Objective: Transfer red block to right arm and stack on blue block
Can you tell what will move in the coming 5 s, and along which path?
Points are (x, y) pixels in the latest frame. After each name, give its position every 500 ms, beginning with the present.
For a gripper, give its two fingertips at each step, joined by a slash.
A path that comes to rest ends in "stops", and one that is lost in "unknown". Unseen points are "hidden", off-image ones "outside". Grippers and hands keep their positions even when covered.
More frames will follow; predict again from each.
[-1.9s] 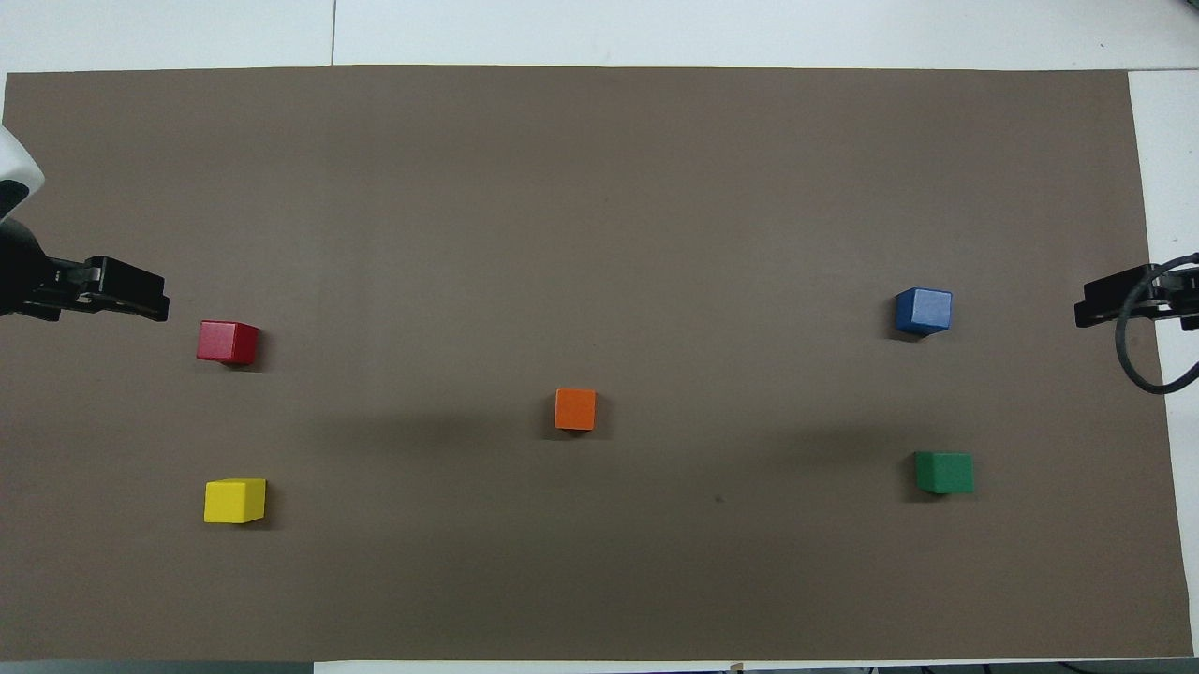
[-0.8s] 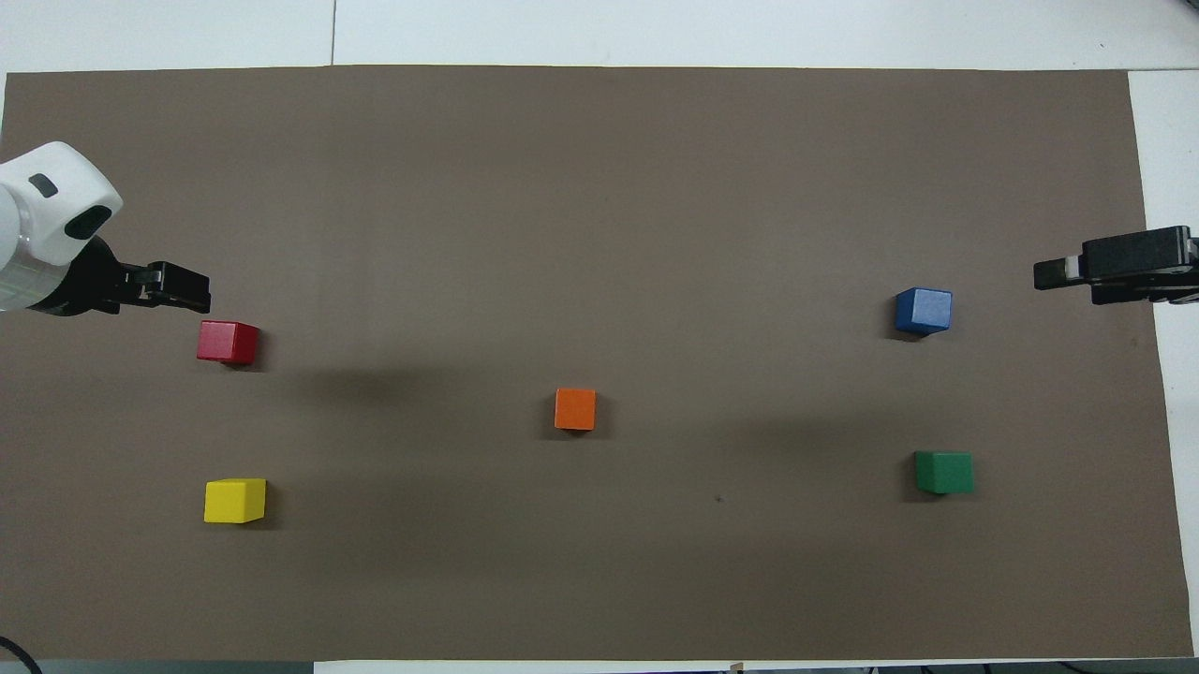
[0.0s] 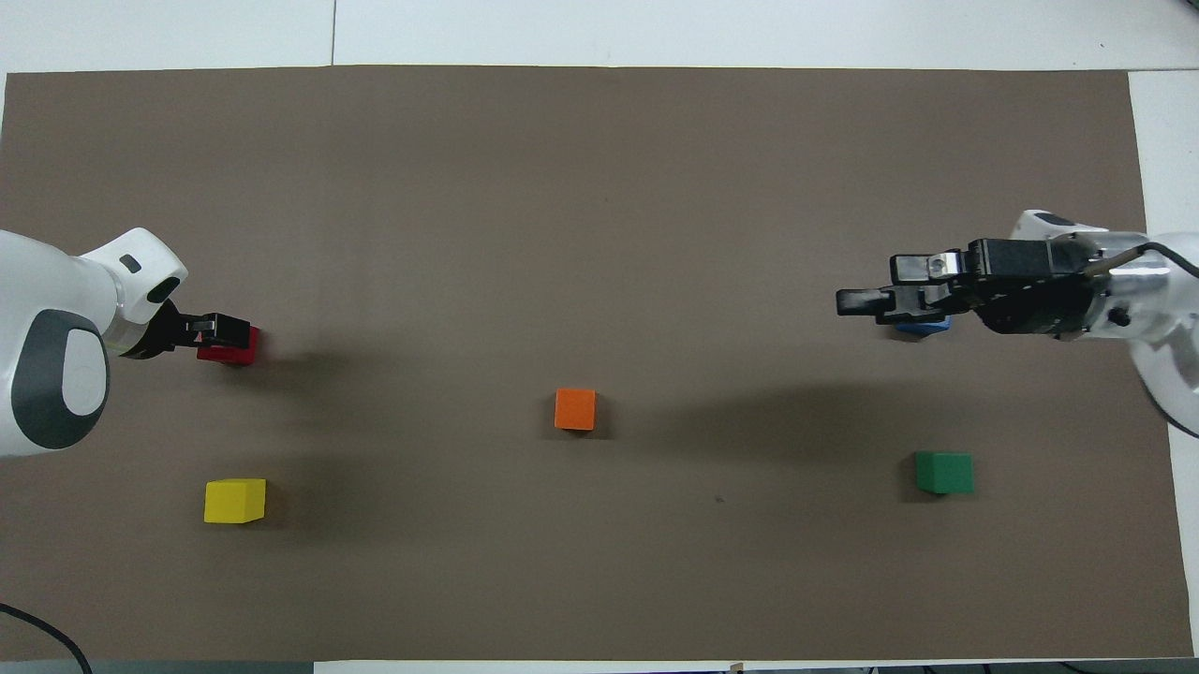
red block: (229, 343) (227, 343) (222, 345) (230, 339) (274, 344) (396, 344) (523, 323) (599, 342) (616, 352) (613, 347) (613, 334)
robot's left gripper: (233, 332)/(161, 335) (245, 333)/(178, 331) (238, 336)/(199, 335) (245, 314)/(210, 341) (340, 321)/(314, 376) (423, 278)/(420, 342) (565, 282)/(575, 343) (620, 324)/(631, 386) (618, 314)/(633, 374) (609, 303)/(628, 378) (456, 280)/(466, 386)
robot's right gripper: (843, 301)/(892, 272) (673, 302)/(748, 274) (603, 320)/(684, 291) (595, 336)/(667, 301) (587, 348)/(657, 313) (585, 349)/(656, 314) (584, 350)/(653, 315) (583, 350)/(653, 315) (583, 340)/(622, 320) (579, 333)/(617, 312) (580, 317)/(611, 290)

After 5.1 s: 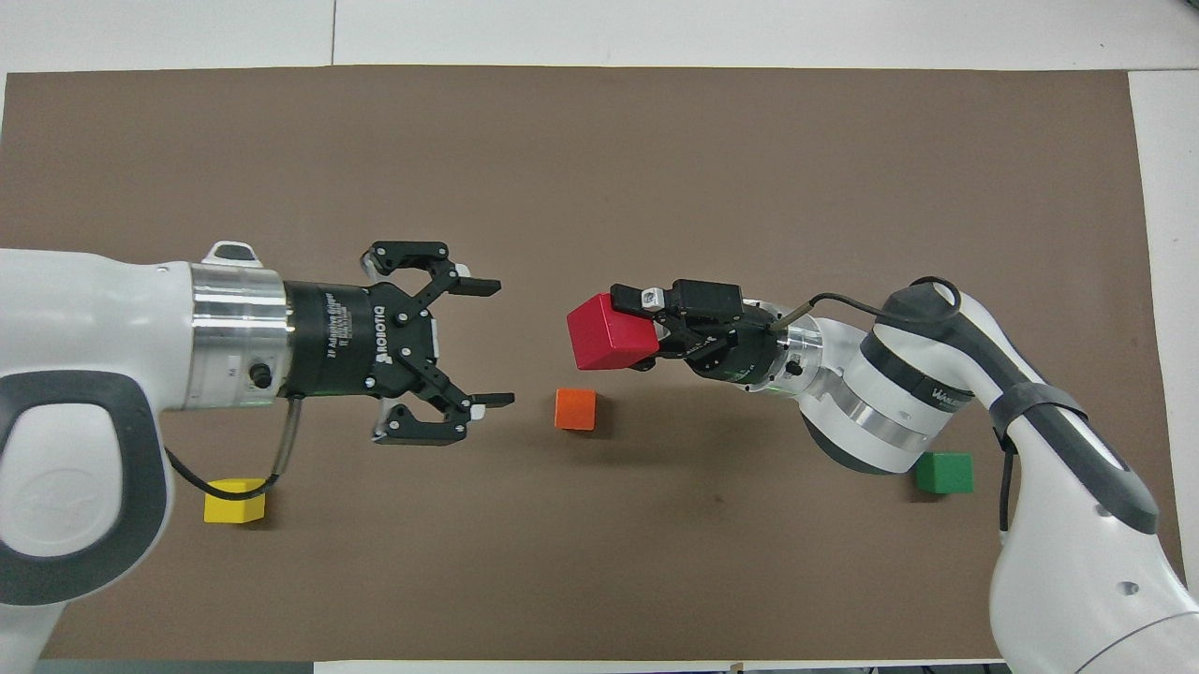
red block: (613, 331) (740, 302) (915, 344) (1071, 348) (1063, 314) (1007, 293) (966, 295) (953, 296) stops
robot's left gripper: (417, 279)/(423, 385) (305, 297)/(277, 388) (182, 273)/(116, 342) (139, 312)/(35, 328) (176, 316)/(70, 323) (166, 342)/(58, 350) (175, 335)/(71, 338) (174, 327)/(70, 329) stops
robot's right gripper: (584, 313)/(612, 284) (714, 302)/(723, 259) (881, 339)/(853, 314) (1104, 342)/(1050, 336) (1080, 293)/(1027, 294) (1018, 274)/(972, 274) (981, 284)/(940, 277) (971, 286)/(930, 278) (969, 283)/(929, 275) (960, 286)/(920, 278) (959, 286)/(920, 278)

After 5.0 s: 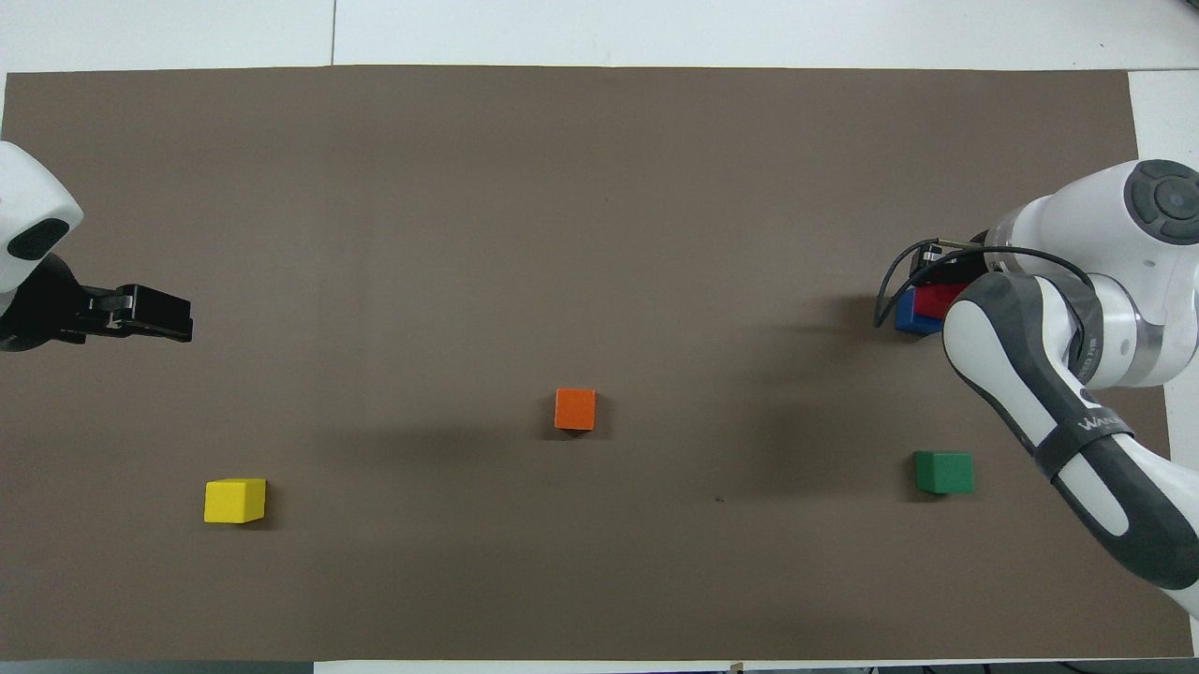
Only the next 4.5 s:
robot's right gripper: (959, 286)/(920, 278) (959, 287)/(920, 278) (974, 291)/(910, 277) (976, 296)/(909, 281) (1012, 287)/(936, 271) (1095, 304)/(1003, 302) (1149, 332)/(1048, 333) (1160, 300)/(1058, 301) stops

